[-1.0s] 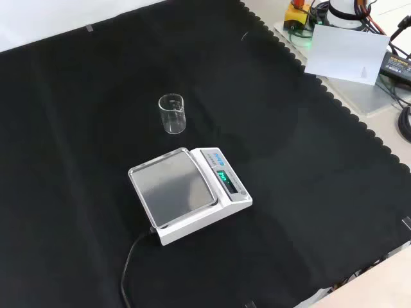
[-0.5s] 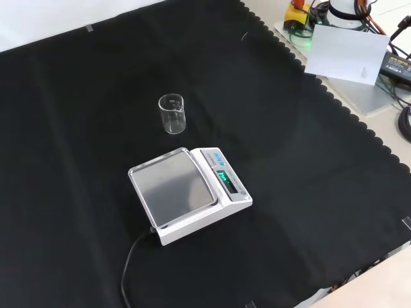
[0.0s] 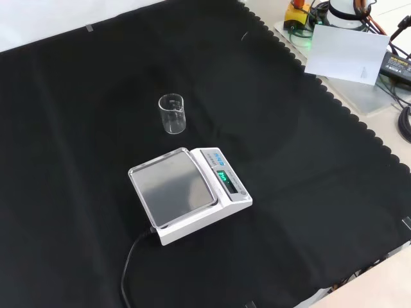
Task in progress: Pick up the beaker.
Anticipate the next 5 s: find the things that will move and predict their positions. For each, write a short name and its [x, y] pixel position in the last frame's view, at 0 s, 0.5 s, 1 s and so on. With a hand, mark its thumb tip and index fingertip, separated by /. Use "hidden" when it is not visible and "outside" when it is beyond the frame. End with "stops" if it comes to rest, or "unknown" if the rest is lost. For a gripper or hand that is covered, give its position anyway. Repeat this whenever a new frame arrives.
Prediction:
clear glass beaker: [173, 114] [173, 114] [173, 114] [173, 114] [173, 114] [173, 114] [173, 114] [175, 113] [178, 112] [177, 108] [173, 101]
white five-fingered robot hand: outside [222, 48]/[165, 35] [212, 77]/[156, 71] [204, 95]/[150, 91] [197, 109]/[146, 108] [196, 109]/[145, 109] [196, 118]/[148, 121] [192, 120]/[159, 124] [190, 119]/[168, 120] [189, 116]/[167, 114] [186, 109]/[162, 107]

